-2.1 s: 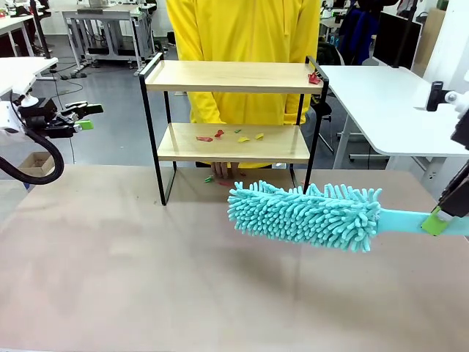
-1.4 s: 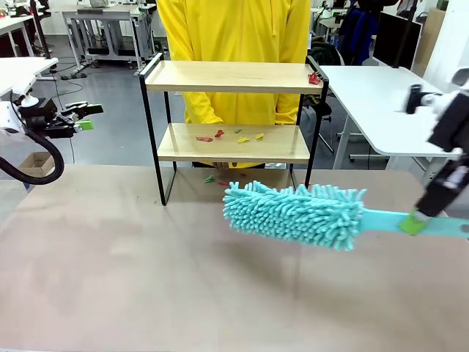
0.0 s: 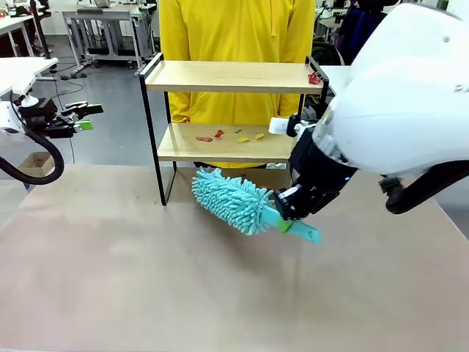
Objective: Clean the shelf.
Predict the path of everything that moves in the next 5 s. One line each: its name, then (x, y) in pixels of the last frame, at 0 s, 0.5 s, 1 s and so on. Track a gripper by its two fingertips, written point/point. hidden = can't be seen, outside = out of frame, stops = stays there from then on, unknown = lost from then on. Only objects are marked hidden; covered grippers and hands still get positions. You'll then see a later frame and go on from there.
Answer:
turquoise microfiber duster: (246, 208) (198, 200) (196, 185) (190, 178) (190, 185) (205, 185) (257, 188) (295, 193) (294, 194) (290, 193) (306, 219)
small red scrap: (243, 175) hidden hidden hidden hidden hidden hidden hidden hidden hidden (306, 183)
robot's right gripper: (281, 229)/(276, 230) (218, 224)/(213, 224) (205, 205)/(200, 205) (193, 199)/(188, 199) (192, 209)/(188, 209) (207, 210)/(203, 209) (265, 216)/(261, 215) (304, 223)/(299, 222) (304, 223)/(298, 223) (314, 217)/(309, 218) (349, 235)/(345, 238)

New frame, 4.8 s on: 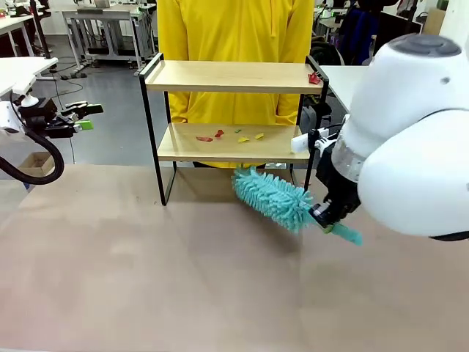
turquoise microfiber duster: (287, 205) (335, 240) (346, 250) (353, 257) stops
robot's right gripper: (328, 227)/(323, 230) (403, 249)/(400, 254) (450, 260)/(449, 266) stops

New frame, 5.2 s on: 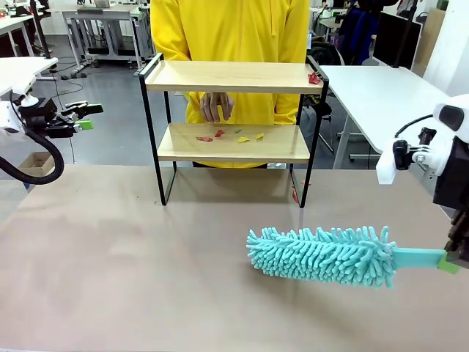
turquoise microfiber duster: (353, 257) (289, 213) (226, 169) (225, 176) (193, 141) (183, 136) (174, 132) (174, 133) (214, 132) (236, 133) (259, 135)
robot's right gripper: (444, 261)/(443, 268) (342, 229)/(337, 234) (264, 207)/(257, 208) (267, 212)/(260, 214) (207, 166)/(200, 165) (188, 152)/(182, 151) (176, 162)/(170, 161) (175, 164)/(170, 163) (224, 167)/(219, 165) (304, 172)/(299, 170) (310, 172)/(305, 171)

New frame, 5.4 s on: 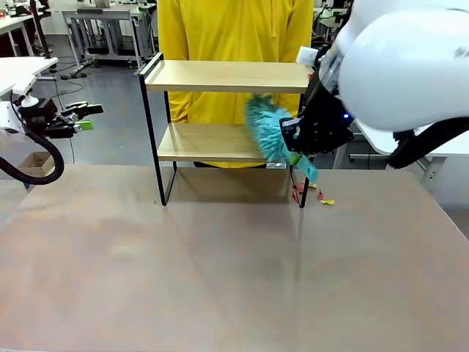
turquoise microfiber duster: (277, 136) (298, 202) (354, 240) (366, 246) (366, 246) (359, 235) (343, 208) (317, 179) (296, 165) (292, 166) (292, 167)
robot's left gripper: (93, 126)/(102, 109) (93, 126)/(102, 109) (93, 126)/(102, 109) (93, 126)/(102, 109) (93, 126)/(102, 109) (91, 124)/(100, 107) (78, 111)/(88, 94) (56, 131)/(74, 115) (65, 138)/(86, 123) (67, 142)/(87, 126) (98, 168)/(118, 148)
robot's right gripper: (297, 163)/(292, 162) (349, 214)/(345, 216) (448, 238)/(447, 242) (453, 239)/(453, 243) (453, 239)/(453, 243) (453, 236)/(452, 240) (452, 198)/(453, 202) (404, 166)/(406, 170) (376, 161)/(379, 164) stops

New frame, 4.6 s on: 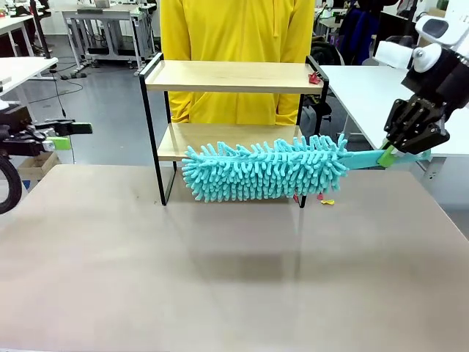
turquoise microfiber duster: (292, 167) (292, 167) (292, 167) (293, 167) (294, 169) (297, 172) (296, 174) (296, 174) (298, 177) (298, 177) (248, 123)
robot's left gripper: (72, 145)/(92, 129) (106, 172)/(126, 150) (159, 173)/(172, 154) (197, 180)/(202, 160) (225, 179)/(228, 158) (236, 182)/(237, 179) (234, 183)/(235, 178) (232, 181)/(233, 177) (233, 183)/(233, 179) (233, 183)/(233, 179) (189, 133)/(189, 129)
robot's right gripper: (377, 162)/(379, 165) (378, 162)/(380, 165) (378, 162)/(380, 165) (378, 162)/(380, 165) (378, 162)/(380, 165) (378, 162)/(381, 165) (378, 163)/(381, 167) (376, 153)/(390, 170) (406, 101)/(420, 111) (459, 81)/outside (453, 79)/outside

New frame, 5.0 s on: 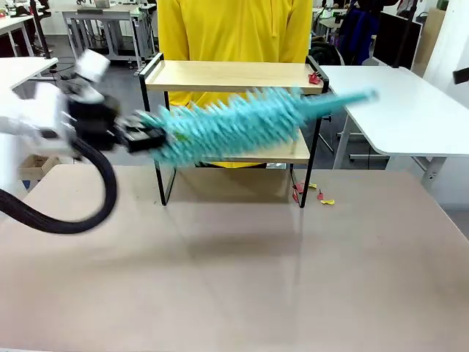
turquoise microfiber duster: (248, 123) (111, 44) (53, 59) (66, 103) (71, 121) (71, 121) (72, 120) (72, 120) (76, 125) (71, 118) (63, 110)
robot's left gripper: (189, 133)/(189, 129) (62, 53)/(60, 51) (5, 68)/(1, 68) (46, 118)/(41, 119) (52, 124)/(46, 124) (51, 124)/(45, 124) (51, 123)/(45, 124) (57, 123)/(33, 124) (41, 108)/(18, 115) outside outside

